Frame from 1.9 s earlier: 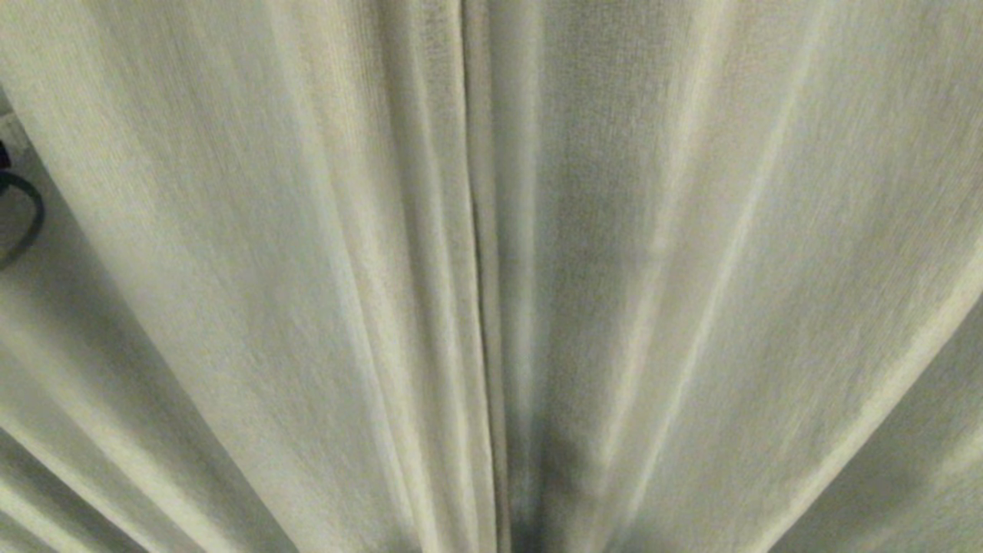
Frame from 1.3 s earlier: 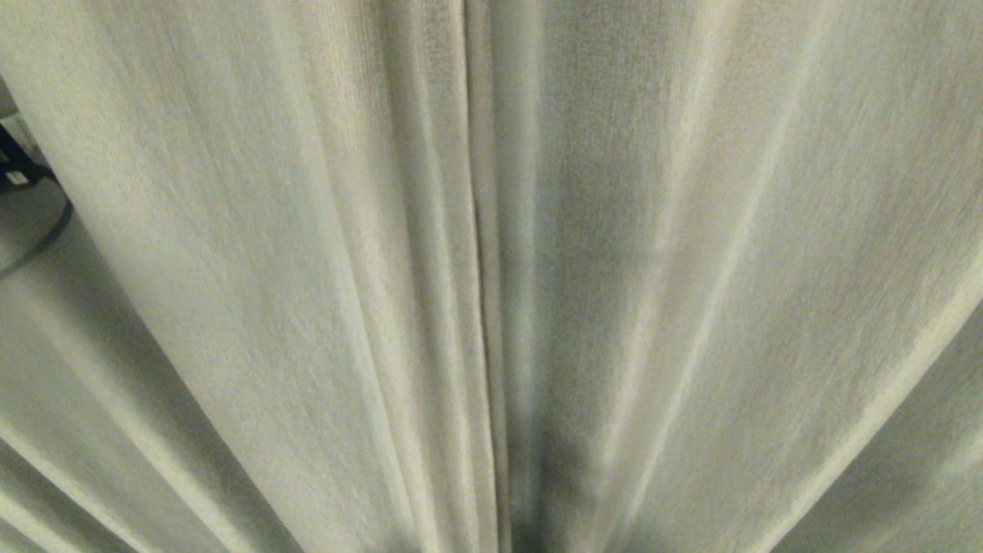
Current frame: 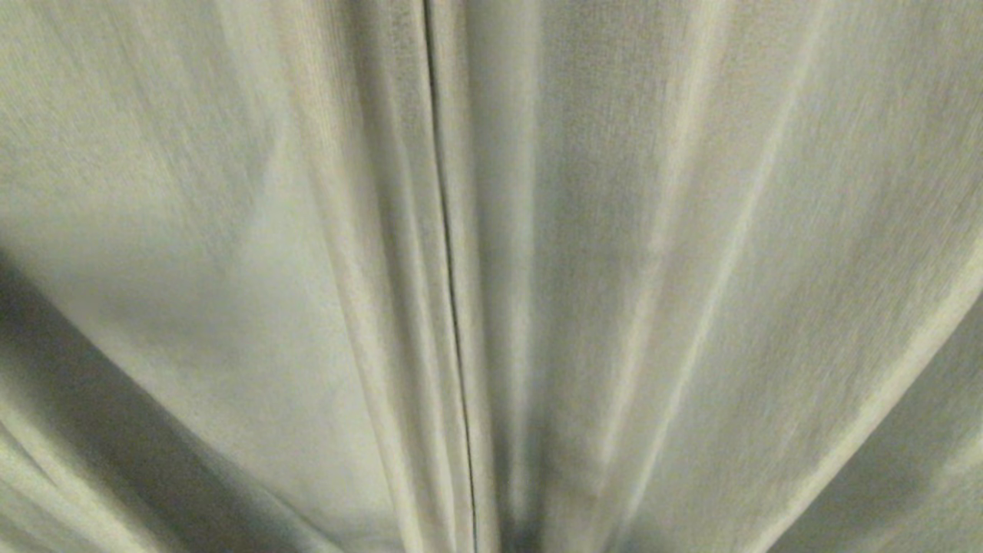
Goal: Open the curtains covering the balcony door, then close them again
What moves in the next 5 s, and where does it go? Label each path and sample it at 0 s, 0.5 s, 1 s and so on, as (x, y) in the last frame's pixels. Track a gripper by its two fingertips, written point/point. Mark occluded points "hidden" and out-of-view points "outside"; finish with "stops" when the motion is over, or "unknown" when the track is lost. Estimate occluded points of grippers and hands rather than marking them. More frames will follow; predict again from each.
beige heavy curtain: (227, 283) (219, 283) (213, 285) (186, 293) (159, 300) (134, 319) (113, 352) (90, 395) (97, 418) (95, 420) (92, 412)
beige heavy curtain: (719, 272) (713, 272) (714, 272) (716, 272) (718, 272) (735, 276) (770, 285) (811, 297) (855, 331) (885, 384) (897, 433)

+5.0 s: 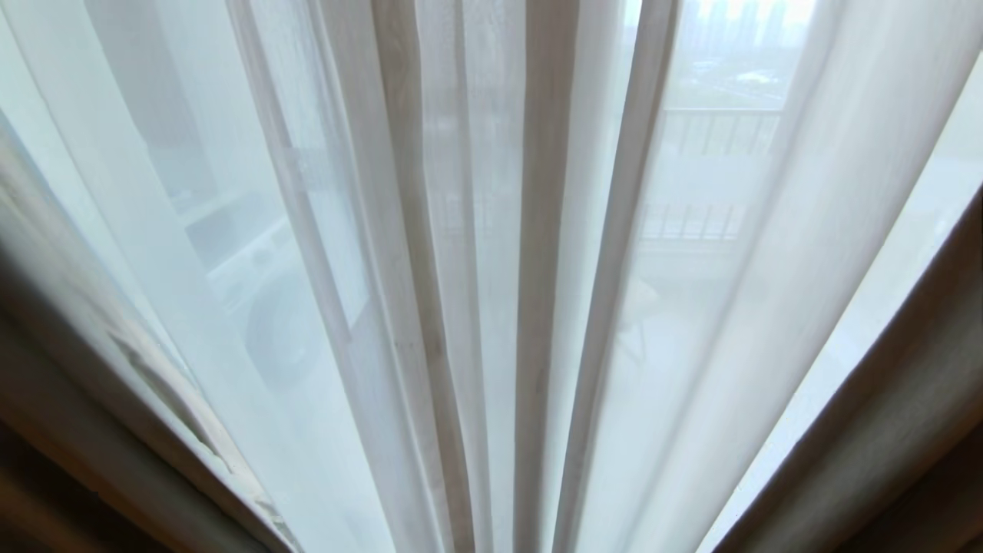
beige heavy curtain: (92, 412) (85, 460) (68, 490) (52, 507) (45, 513) (41, 515) (37, 516) (32, 520) (32, 522) (36, 519) (40, 516)
beige heavy curtain: (897, 433) (914, 468) (932, 502) (946, 520) (955, 531) (959, 535) (964, 539) (966, 541) (968, 542) hidden hidden
left gripper: outside outside outside outside outside outside (18, 467)/(127, 472) (12, 538)/(117, 538) outside outside outside

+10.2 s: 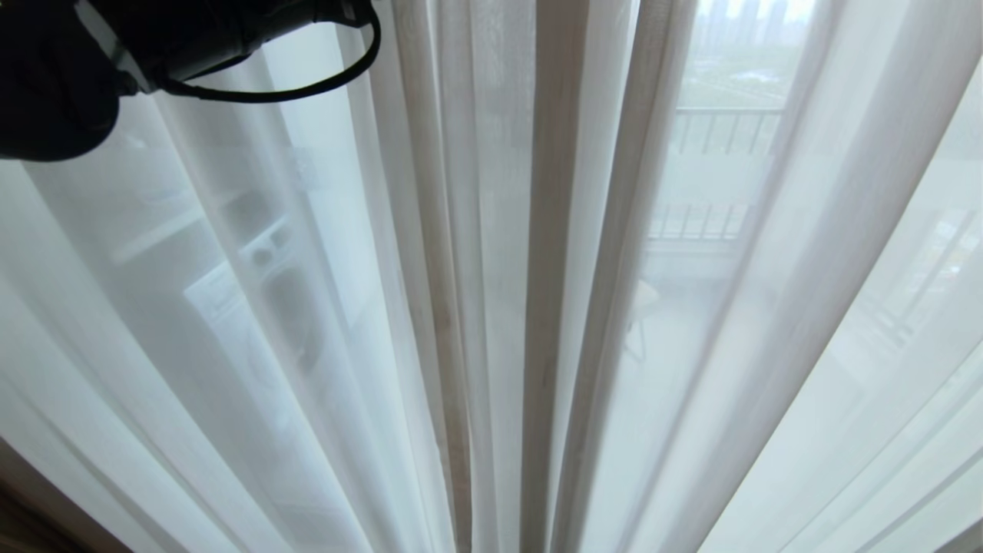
beige heavy curtain: (41, 516) (38, 518) (35, 519) (34, 520) (34, 521) (35, 520) (37, 518) (40, 517) (43, 516) (63, 499) (71, 479)
white sheer curtain: (240, 276) (237, 276) (230, 278) (213, 283) (192, 290) (173, 292) (171, 290) (177, 289) (186, 290) stops
white sheer curtain: (725, 275) (725, 275) (726, 275) (728, 275) (731, 275) (737, 276) (739, 276) (742, 277) (746, 278) (790, 288) (833, 307)

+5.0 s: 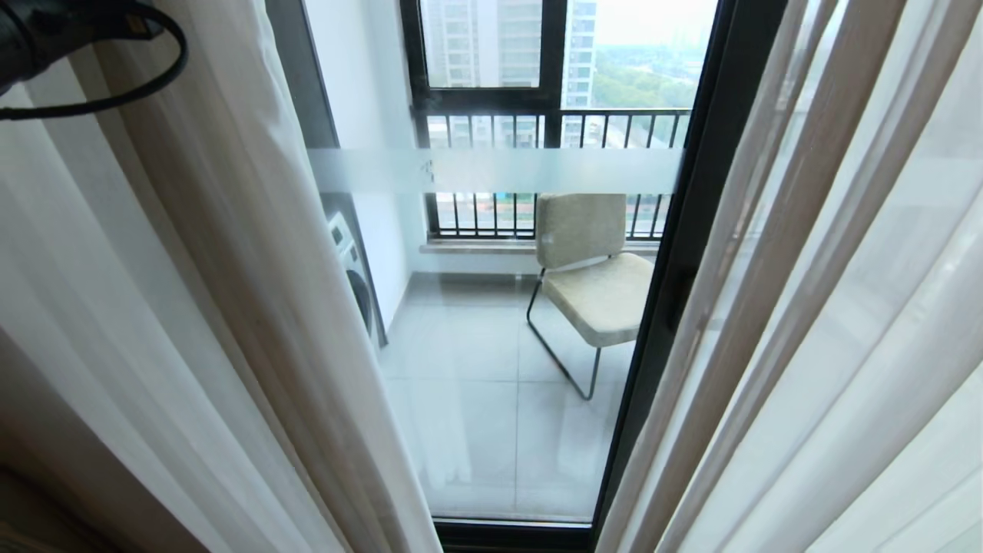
beige heavy curtain: (71, 479) (80, 456) (86, 433) (92, 404) (89, 409) (86, 416) (81, 427) (69, 462) (53, 496) (39, 512) (38, 510)
white sheer curtain: (187, 286) (187, 282) (189, 278) (206, 278) (200, 278) (191, 278) (179, 279) (141, 299) (105, 356) (85, 404) (83, 399)
white sheer curtain: (833, 307) (871, 340) (897, 399) (908, 438) (912, 452) (915, 463) (917, 473) stops

